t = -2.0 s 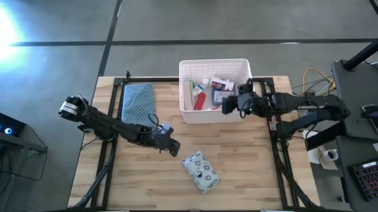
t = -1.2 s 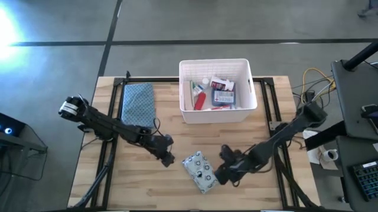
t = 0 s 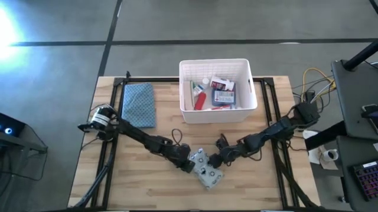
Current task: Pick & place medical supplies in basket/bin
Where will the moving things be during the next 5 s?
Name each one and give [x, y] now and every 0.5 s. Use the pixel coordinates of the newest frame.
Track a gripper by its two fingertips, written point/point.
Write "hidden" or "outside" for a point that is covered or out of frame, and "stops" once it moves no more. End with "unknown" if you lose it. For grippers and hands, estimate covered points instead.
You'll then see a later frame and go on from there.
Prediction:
white patterned packet: [206, 169] [205, 171] [204, 172] [203, 174] [200, 169] [197, 166] [199, 166] [208, 171] [220, 176] stops
robot's left gripper: [189, 169]/[191, 170] [191, 165]/[192, 166] [192, 162]/[194, 163] [192, 162]/[193, 163] [194, 156]/[196, 157] [194, 157]/[196, 158] [194, 157]/[196, 158] [196, 156]/[197, 157] [200, 156]/[201, 157] [213, 161]/[214, 162] [207, 171]/[209, 173]
robot's right gripper: [209, 163]/[213, 161] [208, 164]/[211, 163] [205, 167]/[209, 164] [204, 169]/[208, 165] [193, 167]/[197, 163] [199, 160]/[203, 155] [206, 153]/[205, 144] [212, 149]/[210, 140] [230, 162]/[236, 155] [233, 182]/[240, 180] [232, 188]/[239, 186]

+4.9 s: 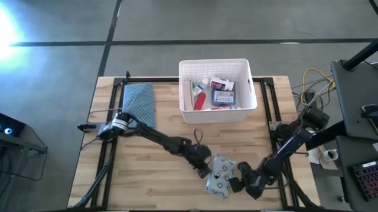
white patterned packet: [220, 176] [220, 176] [217, 173] [213, 171] [211, 171] [210, 171] stops
robot's right gripper: [232, 188]/[239, 186] [230, 186]/[237, 184] [224, 181]/[231, 179] [218, 176]/[224, 175] [214, 175]/[220, 175] [219, 170]/[226, 169] [213, 161]/[221, 160] [209, 162]/[217, 161] [210, 162]/[218, 161] [207, 158]/[215, 157] [210, 159]/[218, 159]

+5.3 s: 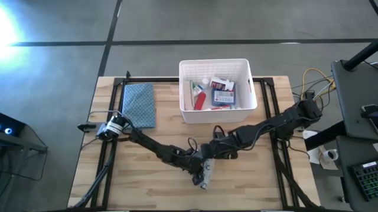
white patterned packet: [207, 170] [208, 170] [208, 170] [209, 170] [209, 170] [212, 165] [216, 144] [224, 100] [217, 96] stops
robot's left gripper: [204, 168]/[205, 170] [204, 168]/[204, 171] [203, 168]/[204, 170] [204, 167]/[205, 169] [203, 167]/[204, 169] [199, 164]/[200, 166] [183, 141]/[185, 143] [168, 131]/[170, 133] [160, 129]/[162, 130] [172, 127]/[174, 128] [180, 126]/[181, 127]
robot's right gripper: [206, 158]/[214, 159] [210, 160]/[218, 160] [209, 159]/[217, 160] [206, 158]/[216, 159] [208, 163]/[218, 162] [216, 164]/[222, 163] [217, 138]/[221, 138] [235, 83]/[241, 84] [233, 73]/[241, 74] [238, 117]/[237, 108] [231, 142]/[226, 133]

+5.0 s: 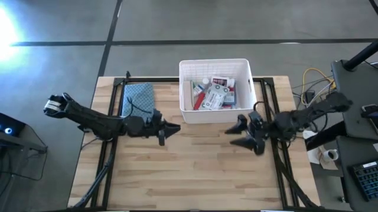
robot's left gripper: [180, 126]/[181, 127] [174, 112]/[175, 113] [159, 109]/[159, 110] [151, 116]/[151, 119] [150, 117]/[149, 119] [152, 117]/[151, 120] [144, 114]/[143, 117] [145, 115]/[144, 117] [147, 116]/[146, 118] [154, 120]/[153, 122] [157, 124]/[157, 125]
robot's right gripper: [231, 142]/[226, 133] [244, 125]/[238, 117] [244, 131]/[238, 124] [255, 136]/[247, 126] [253, 139]/[246, 129] stops

